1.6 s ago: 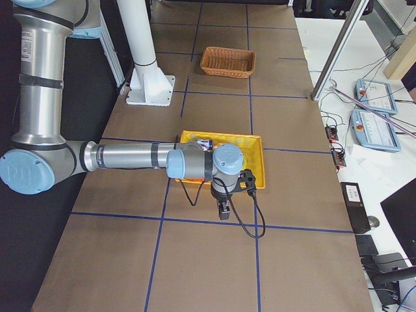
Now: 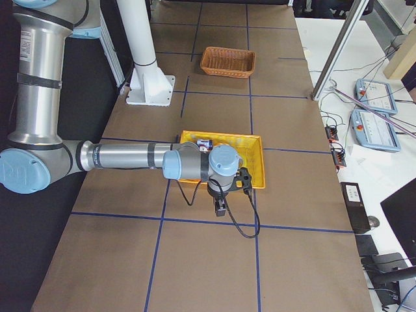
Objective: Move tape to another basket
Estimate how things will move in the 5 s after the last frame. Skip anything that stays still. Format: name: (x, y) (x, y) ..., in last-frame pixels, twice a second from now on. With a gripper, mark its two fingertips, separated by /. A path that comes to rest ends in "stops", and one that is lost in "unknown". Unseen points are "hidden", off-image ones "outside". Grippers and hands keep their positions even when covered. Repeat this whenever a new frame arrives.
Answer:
yellow tape roll: (235, 165) (235, 165) (235, 165) (235, 165) (235, 165) (235, 165) (235, 162) (237, 137) (236, 97) (224, 69) (213, 42)
robot's left gripper: outside outside outside outside outside outside outside outside outside outside (239, 10)/(239, 7)
robot's right gripper: (214, 187)/(219, 208) (216, 171)/(221, 191) (224, 158)/(227, 176) (231, 156)/(234, 172) (232, 159)/(235, 175) (232, 164)/(234, 175) (233, 167)/(233, 170) (235, 141)/(235, 144) (231, 97)/(230, 100) (216, 67)/(215, 70) (211, 52)/(210, 55)

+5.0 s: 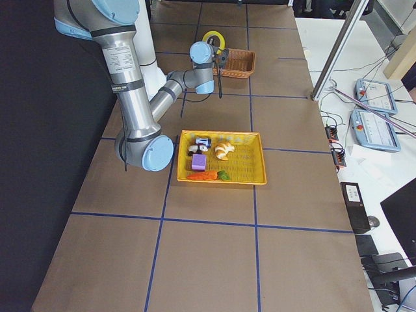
yellow tape roll: (213, 42) (211, 36) (209, 31) (206, 25) (200, 21) (199, 21) (198, 21) (196, 22) (194, 22) stops
robot's left gripper: (239, 8)/(240, 6) (235, 23)/(235, 19) (228, 19)/(230, 10) (219, 12)/outside (214, 10)/outside (210, 12)/outside (200, 19)/outside (196, 20)/(200, 0) (195, 20)/(199, 0) (193, 22)/(196, 5) (193, 17)/(194, 11)
robot's right gripper: (211, 52)/(210, 56) (209, 46)/(208, 50) (207, 40)/(206, 43) (202, 34)/(201, 38) (198, 30)/(196, 34) (196, 31)/(195, 34) (195, 31)/(194, 34) (194, 31)/(192, 35) (190, 31)/(189, 35) stops

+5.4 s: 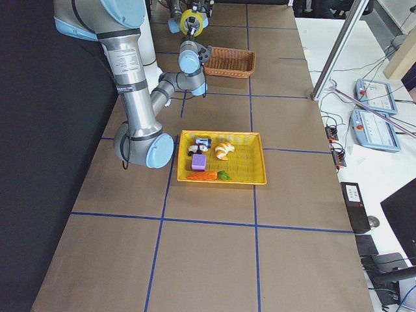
yellow tape roll: (192, 23) (197, 26) (203, 28) (209, 37) (216, 47) (218, 50) (222, 53) (225, 57) (226, 59) stops
robot's left gripper: (195, 13)/(195, 13) (194, 11)/(195, 11) (203, 18)/(203, 18) (217, 40)/(217, 40) (219, 50)/(219, 50) (223, 51)/(223, 51) (229, 57)/(229, 57) (227, 63)/(227, 63) (227, 66)/(227, 66) (226, 66)/(226, 67) (227, 60)/(228, 65)
robot's right gripper: (191, 28)/(186, 42) (191, 31)/(185, 48) (204, 40)/(198, 57) (217, 63)/(212, 81) (223, 84)/(219, 102) (226, 101)/(223, 119) (224, 107)/(221, 125) stops

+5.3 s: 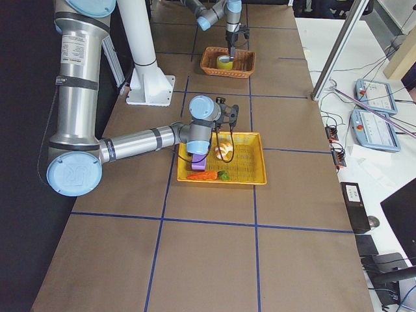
robot's left gripper: (232, 48)/(233, 55) (242, 23)/(238, 30) (249, 0)/(245, 6) outside outside outside outside outside stops
robot's right gripper: (224, 110)/(221, 128) (228, 128)/(229, 147) (223, 156)/(228, 176) (224, 180)/(228, 201) (230, 191)/(234, 213) (226, 197)/(229, 220) (222, 196)/(226, 219) (223, 195)/(226, 218) (225, 193)/(229, 216) (228, 193)/(233, 216) (228, 194)/(233, 216)

